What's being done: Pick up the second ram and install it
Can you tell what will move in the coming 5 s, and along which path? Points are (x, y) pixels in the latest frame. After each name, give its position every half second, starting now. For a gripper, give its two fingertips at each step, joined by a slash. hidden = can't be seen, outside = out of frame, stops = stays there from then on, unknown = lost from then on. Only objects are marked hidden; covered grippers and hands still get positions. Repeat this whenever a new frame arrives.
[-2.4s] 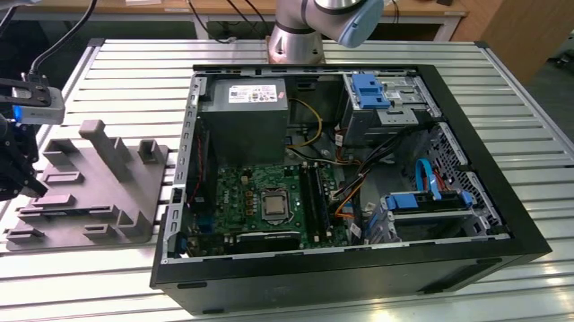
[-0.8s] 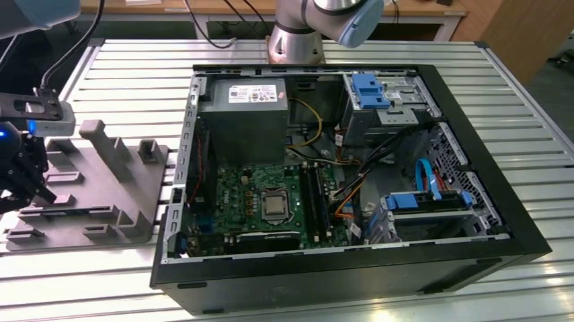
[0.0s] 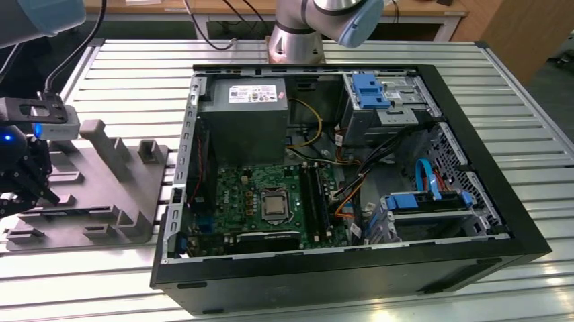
gripper: (56, 208)/(56, 208) (58, 207)/(57, 208) (60, 208)/(60, 208) (63, 210)/(63, 210) (68, 211)/(68, 211) (71, 212)/(71, 212) (73, 213)/(73, 213) (73, 213)/(73, 213) (74, 210)/(72, 216) (75, 205)/(70, 220) (72, 206)/(67, 221)

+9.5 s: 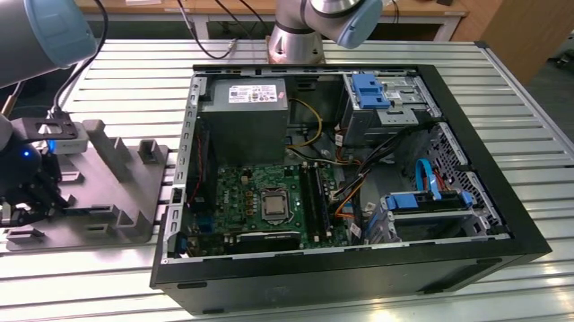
dark RAM stick: (68, 213) (68, 213) (68, 213) (68, 213) (68, 212) (67, 212) (67, 211) (66, 210) (64, 209) (62, 207) (59, 205)
gripper: (67, 212)/(65, 218) (68, 212)/(65, 218) (68, 212)/(65, 218) (67, 214)/(66, 216) (67, 214)/(66, 215) (67, 214)/(66, 215) (67, 214)/(66, 215) (66, 214)/(65, 214) (64, 212)/(64, 213) (62, 211)/(62, 211) (58, 207)/(58, 208)

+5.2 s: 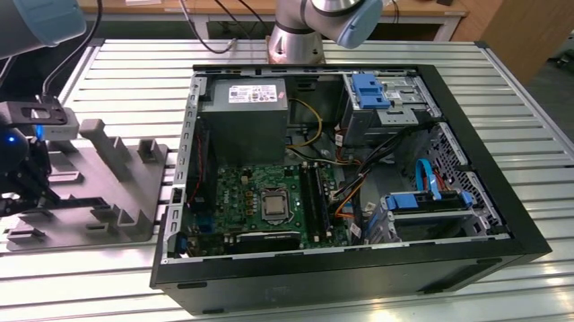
dark RAM stick: (58, 205) (57, 204) (56, 203) (55, 202) (54, 202) (53, 200) (48, 196) (44, 192) (39, 188) (33, 183) (27, 178)
gripper: (57, 207)/(57, 208) (56, 206)/(55, 207) (55, 205)/(54, 206) (55, 205)/(54, 205) (55, 204)/(54, 205) (53, 203)/(52, 204) (48, 199)/(47, 200) (42, 195)/(42, 196) (37, 191)/(37, 192) (31, 186)/(31, 187) (25, 181)/(24, 182)

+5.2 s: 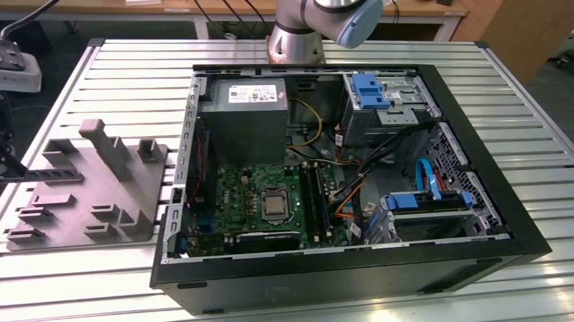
dark RAM stick: (25, 176) (20, 169) (15, 162) (10, 155) (5, 148) (4, 140) (3, 133) (2, 126) (2, 121) stops
gripper: (22, 179)/(22, 180) (16, 174)/(15, 175) (8, 168)/(8, 169) outside outside outside outside outside outside stops

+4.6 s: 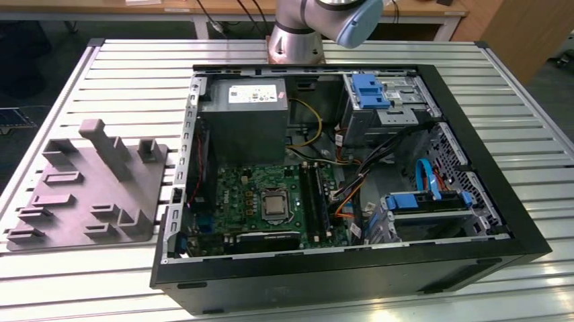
dark RAM stick: (2, 118) (2, 118) (2, 117) (3, 117) (9, 117) (19, 117) (34, 117) (52, 116) (72, 116) (94, 115) (118, 115)
gripper: outside outside outside outside outside (10, 122)/(9, 123) (29, 121)/(28, 122) (48, 120)/(48, 121) (69, 120)/(68, 121) (89, 119)/(89, 120) (110, 118)/(110, 119)

